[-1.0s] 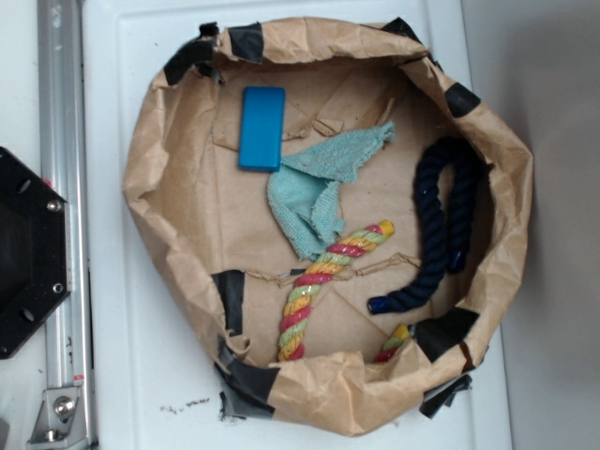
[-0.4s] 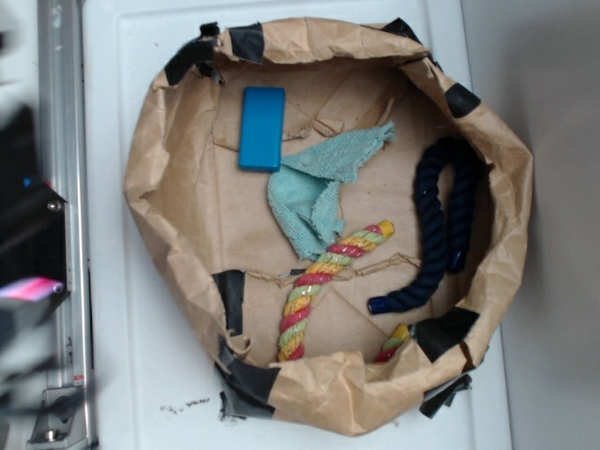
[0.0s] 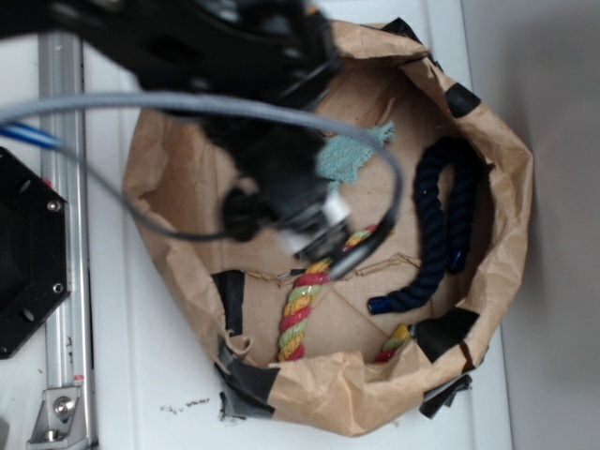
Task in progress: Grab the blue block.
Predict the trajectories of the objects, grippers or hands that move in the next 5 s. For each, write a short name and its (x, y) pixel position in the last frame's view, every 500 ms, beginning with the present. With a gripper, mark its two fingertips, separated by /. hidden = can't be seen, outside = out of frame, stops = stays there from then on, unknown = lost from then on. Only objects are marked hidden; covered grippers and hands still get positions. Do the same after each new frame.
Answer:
robot's right gripper: (233, 119)/(301, 217) (245, 149)/(340, 184) (199, 107)/(287, 122) (223, 79)/(311, 92) (253, 103)/(342, 116) (240, 137)/(325, 152) (209, 104)/(297, 119) (206, 99)/(286, 121) (215, 93)/(295, 114) (226, 100)/(282, 115) (242, 121)/(279, 131)

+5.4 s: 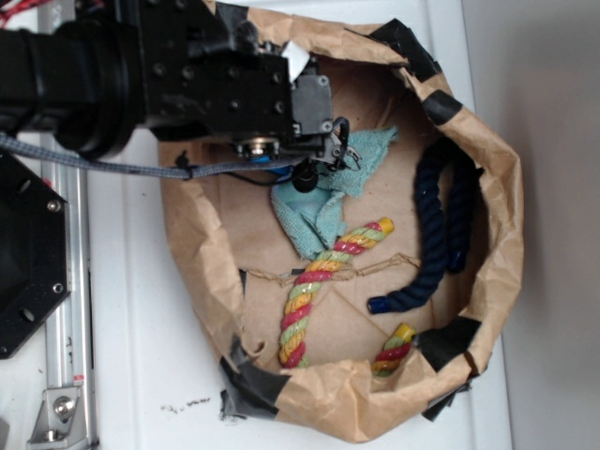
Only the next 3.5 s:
teal cloth: (325, 188) (325, 188) (325, 188) (328, 186) (330, 185) (332, 185) (333, 185) (339, 188)
robot's right gripper: (263, 134)/(297, 146) (246, 128)/(296, 150) (234, 128)/(310, 162) (234, 131)/(307, 161) (245, 127)/(319, 152) (252, 118)/(324, 143) (258, 118)/(317, 140) (278, 113)/(338, 147)

